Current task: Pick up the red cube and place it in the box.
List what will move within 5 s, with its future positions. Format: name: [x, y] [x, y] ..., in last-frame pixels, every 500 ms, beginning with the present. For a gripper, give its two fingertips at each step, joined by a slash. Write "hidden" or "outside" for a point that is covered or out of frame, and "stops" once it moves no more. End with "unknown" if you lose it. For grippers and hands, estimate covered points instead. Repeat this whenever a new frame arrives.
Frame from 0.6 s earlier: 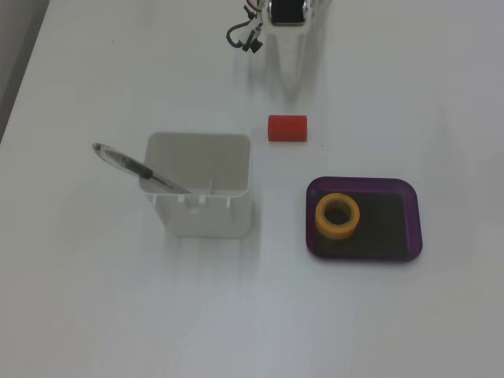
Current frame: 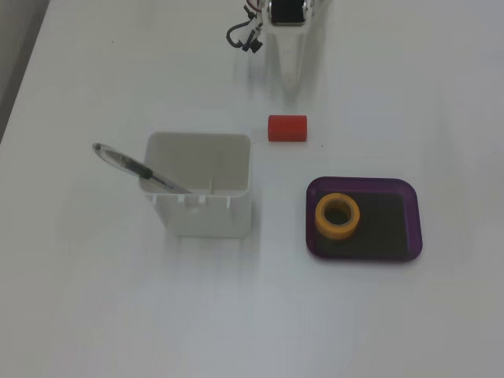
red cube: [287, 128] [287, 128] [287, 128] [287, 128] [287, 128] [287, 128] [287, 128] [287, 128] [287, 128] [297, 117] [417, 70]
gripper: [289, 84]/[289, 85] [289, 84]/[289, 85] [289, 84]/[289, 85] [289, 84]/[289, 85] [296, 88]/[295, 89] [300, 81]/[299, 82] [300, 103]/[298, 120] [295, 110]/[294, 131] [283, 120]/[281, 139] [302, 117]/[302, 121] [426, 74]/[428, 77]

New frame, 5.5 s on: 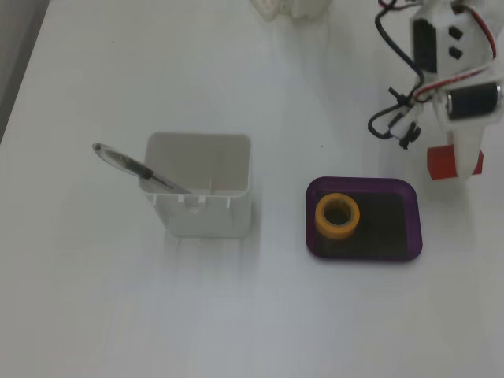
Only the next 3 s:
red cube: [454, 161] [405, 205] [401, 207] [392, 222] [390, 226] stops
gripper: [460, 158]/[462, 162] [411, 199]/[411, 204] [407, 201]/[407, 206] [407, 202]/[408, 211] [400, 181]/[403, 203] [423, 67]/[431, 83] [343, 3]/[341, 12]

